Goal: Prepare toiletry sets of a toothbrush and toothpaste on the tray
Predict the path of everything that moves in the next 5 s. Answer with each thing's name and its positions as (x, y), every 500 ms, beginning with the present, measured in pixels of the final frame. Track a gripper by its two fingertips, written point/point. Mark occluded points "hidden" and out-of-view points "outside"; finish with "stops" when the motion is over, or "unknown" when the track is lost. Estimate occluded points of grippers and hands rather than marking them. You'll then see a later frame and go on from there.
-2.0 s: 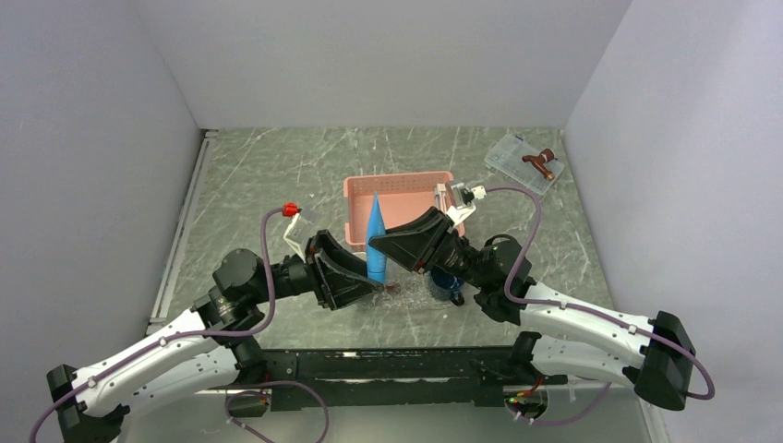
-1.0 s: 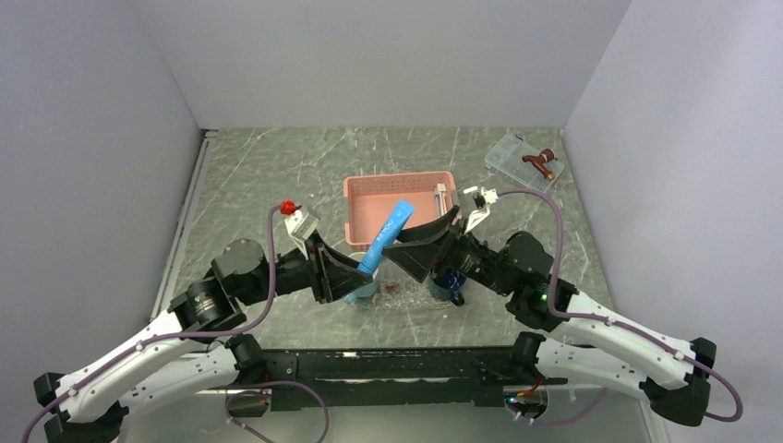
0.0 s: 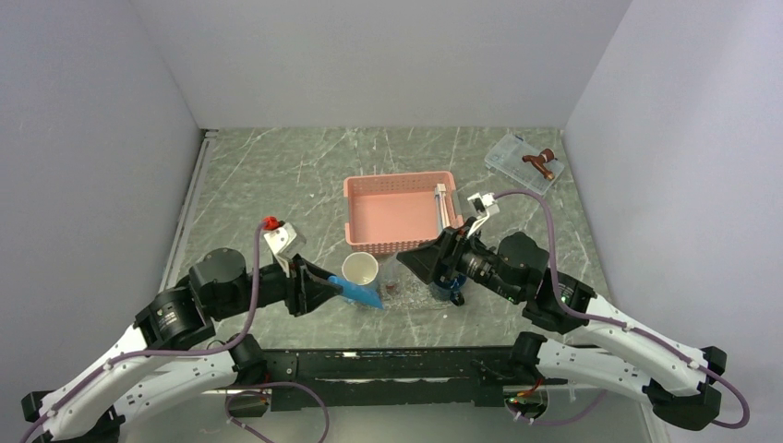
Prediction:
blue toothpaste tube: (354, 291) (346, 285) (343, 281) (343, 280) (343, 280) (341, 280) (346, 280) (350, 276) (351, 277) (381, 276) (422, 258)
robot's left gripper: (336, 278)/(342, 287) (322, 271)/(328, 281) (320, 265)/(325, 275) (319, 264)/(324, 274) (320, 264)/(325, 274) (316, 264)/(321, 274) (316, 270)/(320, 281) (321, 283)/(324, 294) (320, 287)/(325, 300) (304, 266)/(324, 299) (295, 262)/(322, 289)
robot's right gripper: (399, 253)/(418, 245) (399, 274)/(412, 271) (386, 267)/(388, 275) (373, 268)/(371, 280) (365, 276)/(362, 288) (364, 276)/(360, 285) (369, 276)/(367, 279) (372, 262)/(371, 263) (370, 265)/(370, 265) (402, 256)/(404, 256) (429, 247)/(432, 246)

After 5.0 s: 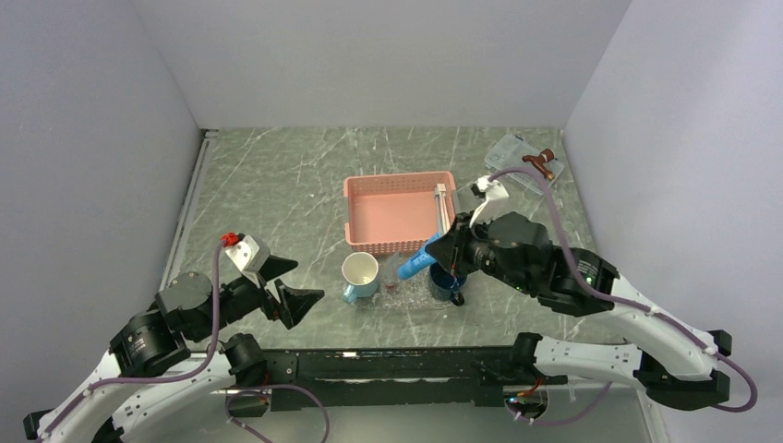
blue toothpaste tube: (422, 258) (418, 258) (415, 257) (412, 258) (412, 263) (411, 269) stops
robot's right gripper: (428, 246)/(431, 245) (426, 246)/(429, 245) (414, 245)/(416, 244) (412, 247)/(414, 246) (409, 252)/(412, 252) (411, 258)/(414, 257) (413, 258)/(416, 258) (413, 258)/(415, 258) (411, 259)/(415, 258) (403, 255)/(420, 253) (408, 218)/(428, 217)

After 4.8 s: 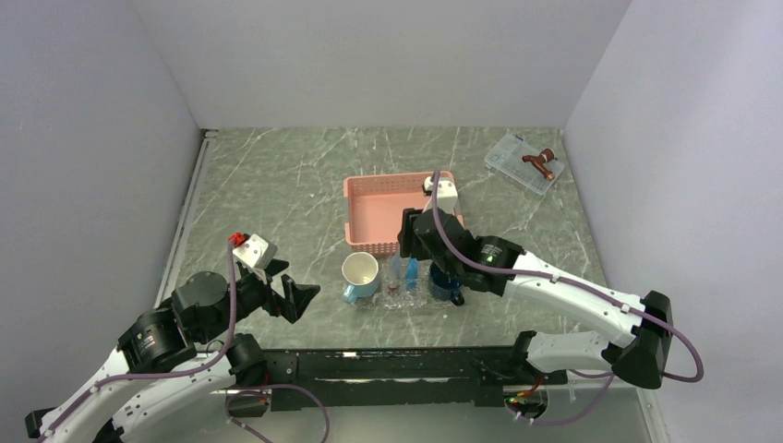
white toothbrush: hidden (443, 209) (443, 209) (443, 209) (443, 209) (441, 209) (438, 209) (437, 198) (427, 194) (397, 211) (367, 222)
robot's left gripper: (289, 263)/(319, 286) (290, 263)/(320, 286) (291, 263)/(322, 285) (293, 263)/(323, 286) (294, 263)/(324, 285) (294, 263)/(324, 285) (294, 262)/(325, 285) (294, 263)/(325, 285) (297, 265)/(326, 288) (310, 259)/(336, 280) (317, 257)/(338, 274)
robot's right gripper: (400, 235)/(421, 233) (422, 206)/(442, 206) (426, 214)/(444, 212) (425, 212)/(443, 210) (431, 215)/(448, 213) (437, 215)/(439, 215) (437, 213)/(437, 213) (436, 196)/(437, 196) (429, 189)/(429, 189) (395, 209)/(396, 209) (365, 223)/(365, 223)

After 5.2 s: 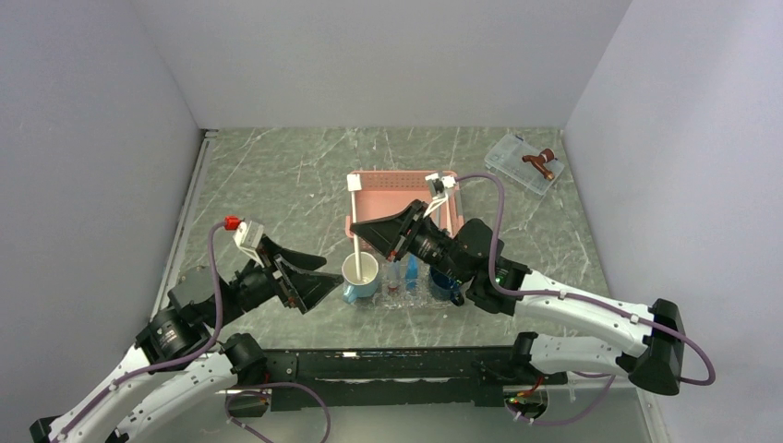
white toothbrush: (356, 225) (339, 228) (332, 230) (335, 234) (336, 249) (341, 281) (349, 314) (348, 328) (347, 330) (347, 328) (370, 309)
robot's left gripper: (325, 259)/(342, 276) (342, 266)/(347, 285) (346, 274)/(346, 285) (350, 279)/(350, 281) (346, 292)/(346, 294) (335, 318)/(335, 319) (331, 349)/(331, 351) (325, 362)/(324, 364) (323, 364)/(323, 366) (323, 359)/(321, 366) (321, 309)/(330, 340)
robot's right gripper: (353, 225)/(353, 225) (332, 235)/(332, 235) (328, 239)/(328, 239) (334, 244)/(334, 243) (352, 266)/(358, 255) (373, 291)/(379, 270) (375, 296)/(380, 269) (373, 323)/(370, 296) (364, 322)/(362, 309) (363, 316)/(363, 313) (383, 299)/(384, 296)

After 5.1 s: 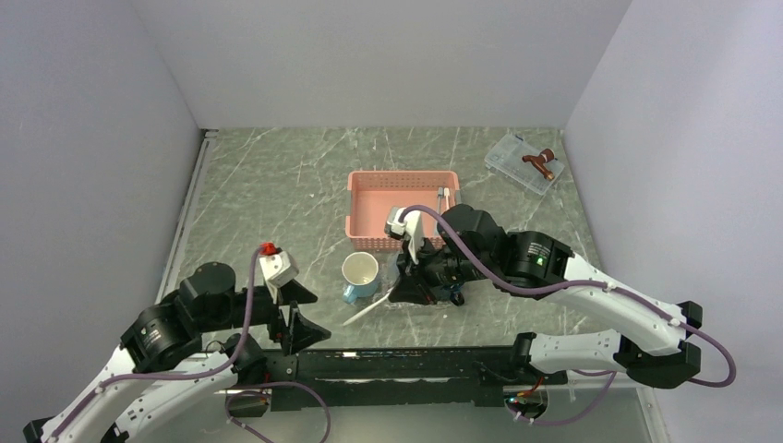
white toothbrush: (373, 306) (414, 278) (438, 278) (435, 276) (432, 273) (429, 276) (426, 278) (423, 278) stops
robot's left gripper: (317, 299)/(330, 332) (298, 280)/(320, 311) stops
robot's right gripper: (391, 294)/(392, 291) (428, 270)/(430, 268) (443, 273)/(446, 271) (438, 267)/(441, 265) (435, 262)/(438, 261) (435, 269)/(438, 268) (432, 272)/(434, 270) (428, 274)/(431, 272) (427, 275)/(430, 273) (425, 276)/(428, 275) (421, 280)/(431, 275)

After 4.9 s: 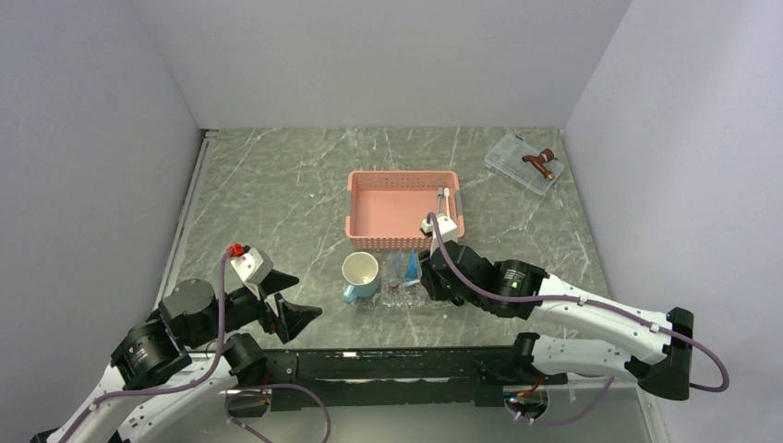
white toothbrush: (421, 280) (418, 296) stops
grey-blue toothbrush: (439, 212) (439, 212) (439, 212) hidden (439, 212) (439, 212) (438, 212) (436, 211) (434, 210) (430, 202) (425, 191)
robot's right gripper: (423, 279)/(430, 276) (426, 276)/(437, 271) (437, 250)/(448, 247) (438, 231)/(449, 229) (431, 221)/(442, 220) (434, 223)/(445, 222) (432, 223)/(442, 223) (435, 221)/(435, 221) (433, 221)/(434, 221) (427, 205)/(428, 205) (427, 198)/(427, 198)

